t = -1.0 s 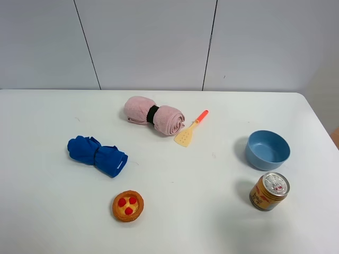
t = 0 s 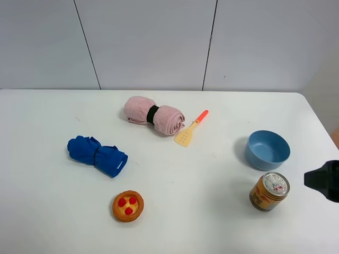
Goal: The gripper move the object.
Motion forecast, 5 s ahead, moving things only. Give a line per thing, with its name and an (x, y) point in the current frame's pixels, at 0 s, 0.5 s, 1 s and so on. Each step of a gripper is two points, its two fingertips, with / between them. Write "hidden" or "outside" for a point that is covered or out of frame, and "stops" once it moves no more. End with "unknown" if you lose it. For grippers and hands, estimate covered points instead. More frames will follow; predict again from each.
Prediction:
gold drink can: (270, 192) (270, 192) (270, 192) (270, 192) (270, 192) (270, 192) (270, 192) (267, 191) (263, 177) (263, 148) (262, 120)
black robot gripper: (305, 184)/(338, 190) (276, 178)/(320, 182) (268, 178)/(310, 183) (266, 178)/(308, 183) (262, 181)/(304, 185) (254, 192)/(295, 191) (255, 198)/(291, 193) (256, 197)/(286, 192) (252, 181)/(282, 178) (251, 152)/(280, 148) (250, 123)/(279, 119)

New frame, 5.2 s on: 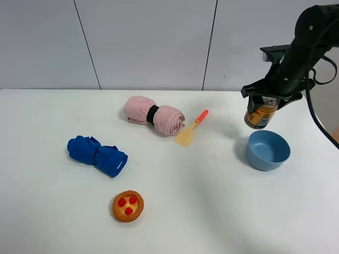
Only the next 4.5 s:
gold drink can: (262, 111) (256, 110) (254, 120) stops
black robot gripper: (250, 113)/(278, 110) (245, 112)/(270, 110) (244, 123)/(268, 121) (243, 124)/(266, 122) (237, 120)/(269, 119) (276, 75)/(307, 74) (309, 36)/(338, 36) outside outside outside

